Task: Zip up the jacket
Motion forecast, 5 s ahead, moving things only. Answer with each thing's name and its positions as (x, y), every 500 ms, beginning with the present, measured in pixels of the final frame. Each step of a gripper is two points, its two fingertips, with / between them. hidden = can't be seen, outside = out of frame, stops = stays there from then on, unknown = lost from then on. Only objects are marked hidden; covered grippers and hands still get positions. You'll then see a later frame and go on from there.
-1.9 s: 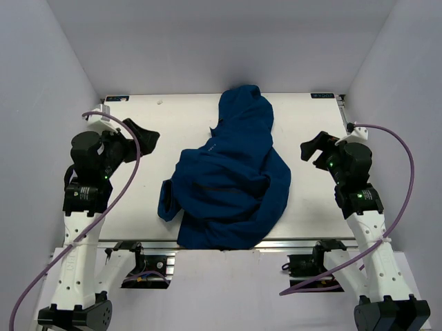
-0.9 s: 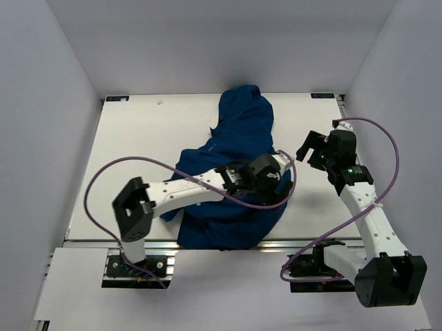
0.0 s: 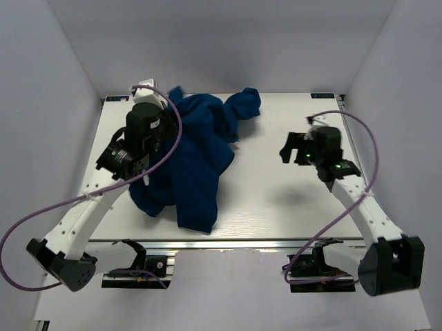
blue hooded jacket: (189, 153) (170, 164) (167, 164) (171, 160) (207, 144) (225, 151) (228, 169) (228, 168) (226, 167) (221, 163) (222, 165)
left gripper: (173, 116)/(170, 113) (171, 125)/(169, 123) (163, 128)/(160, 125) (152, 113)/(149, 110) (139, 105)/(137, 100) (152, 115)/(146, 102) (184, 139)/(172, 120) (203, 159)/(194, 147) (207, 166)/(199, 155) (199, 148)/(189, 134) (195, 155)/(181, 136)
right gripper: (284, 161)/(298, 164) (240, 140)/(249, 150) (216, 133)/(220, 136) (241, 113)/(243, 116) (315, 85)/(317, 89) (306, 87)/(312, 93) (260, 121)/(272, 127) (288, 172)/(299, 173) (287, 172)/(289, 175) (255, 128)/(262, 131) (256, 168)/(270, 170)

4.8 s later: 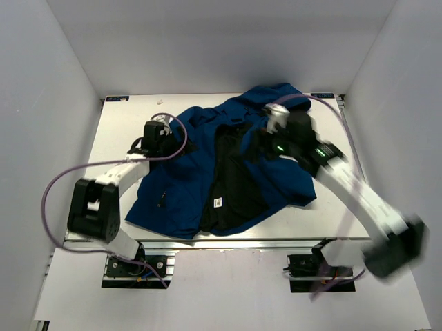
blue hooded jacket: (222, 165) (222, 165) (222, 165) (222, 165) (221, 170) (220, 175) (224, 175) (232, 172) (239, 170) (243, 166) (247, 162)
left gripper: (195, 149)/(181, 128) (194, 168)/(181, 153) (192, 177)/(179, 161) (192, 179)/(178, 161) (188, 175)/(175, 159) (184, 171)/(171, 156) (187, 169)/(175, 154) (194, 168)/(182, 152) (200, 167)/(188, 150) (199, 169)/(187, 151) (198, 172)/(187, 151)
right gripper: (247, 157)/(264, 159) (275, 191)/(285, 195) (276, 195)/(285, 198) (281, 197)/(285, 198) (264, 205)/(270, 205) (240, 216)/(251, 214) (259, 209)/(272, 206) (296, 190)/(306, 190) (328, 171)/(338, 175) (307, 159)/(319, 164) (288, 148)/(297, 153)

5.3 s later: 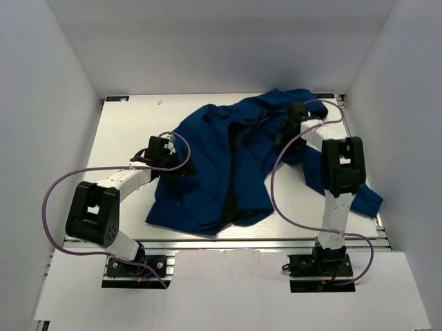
blue hooded jacket: (250, 160) (257, 154) stops
left gripper: (198, 173)/(186, 152) (209, 179)/(200, 156) (215, 191)/(217, 174) (204, 190)/(215, 184) (190, 173)/(193, 170) (187, 175)/(189, 172) (205, 175)/(210, 171) (228, 172)/(237, 169) (223, 173)/(232, 168) (249, 193)/(258, 188) (251, 194)/(259, 192)
right gripper: (278, 142)/(285, 146) (276, 135)/(288, 138) (255, 163)/(265, 165) (249, 182)/(256, 183) (253, 187)/(257, 189) (258, 198)/(262, 200) (259, 201)/(266, 204) (259, 199)/(268, 203) (260, 200)/(271, 204) (261, 200)/(275, 205) (263, 203)/(276, 208)

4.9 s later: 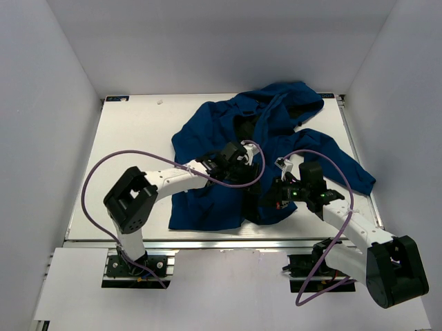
left gripper: (251, 194)/(260, 192) (249, 194)/(254, 192) (247, 193)/(250, 192) (247, 192)/(250, 191) (246, 192)/(249, 191) (246, 192)/(249, 191) (245, 192)/(248, 191) (245, 192)/(248, 191) (245, 192)/(248, 190) (246, 195)/(257, 193) (231, 208)/(243, 206)
right gripper: (262, 203)/(276, 208) (264, 204)/(276, 208) (262, 208)/(273, 211) (257, 216)/(264, 218) (260, 215)/(266, 217) (261, 215)/(267, 217) (262, 215)/(269, 218) (262, 215)/(270, 219) (263, 215)/(271, 219) (266, 214)/(273, 217) (268, 213)/(275, 217)

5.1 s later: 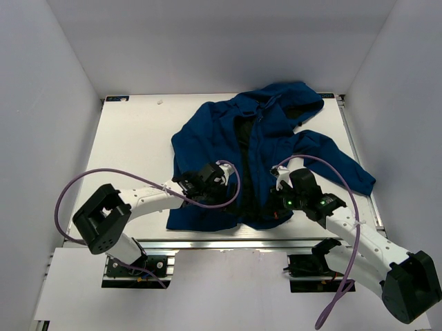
blue hooded jacket: (257, 156) (257, 156) (257, 156) (258, 157) (257, 157) (254, 158) (253, 159) (251, 160) (251, 160) (250, 159) (246, 156)
left gripper: (227, 211)/(239, 210) (232, 213)/(242, 212) (238, 216)/(245, 214) (243, 217)/(248, 216) (237, 217)/(241, 216) (214, 217)/(219, 219) (202, 217)/(215, 222) (193, 217)/(212, 225) (199, 219)/(213, 226) (197, 219)/(206, 223) (192, 221)/(197, 223)
right gripper: (269, 213)/(276, 217) (269, 214)/(276, 218) (269, 215)/(276, 219) (269, 216)/(276, 219) (270, 216)/(276, 219) (271, 216)/(275, 219) (270, 214)/(274, 217) (269, 212)/(273, 214) (270, 212)/(273, 214) (266, 205)/(269, 207) (256, 178)/(259, 180)

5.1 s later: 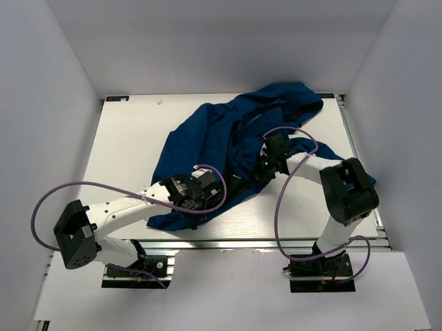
left gripper: (192, 221)/(196, 223) (197, 220)/(218, 226) (197, 218)/(229, 225) (195, 219)/(227, 226) (201, 223)/(236, 230) (205, 226)/(240, 233) (203, 230)/(238, 236) (203, 229)/(237, 234) (203, 228)/(235, 232) (210, 228)/(232, 231) (222, 229)/(227, 230)
right gripper: (255, 175)/(258, 177) (257, 170)/(260, 172) (258, 172)/(261, 174) (258, 172)/(261, 174) (259, 174)/(262, 176) (259, 174)/(262, 176) (260, 175)/(262, 177) (260, 175)/(262, 177) (260, 175)/(262, 177) (263, 179)/(265, 181) (269, 185)/(271, 187)

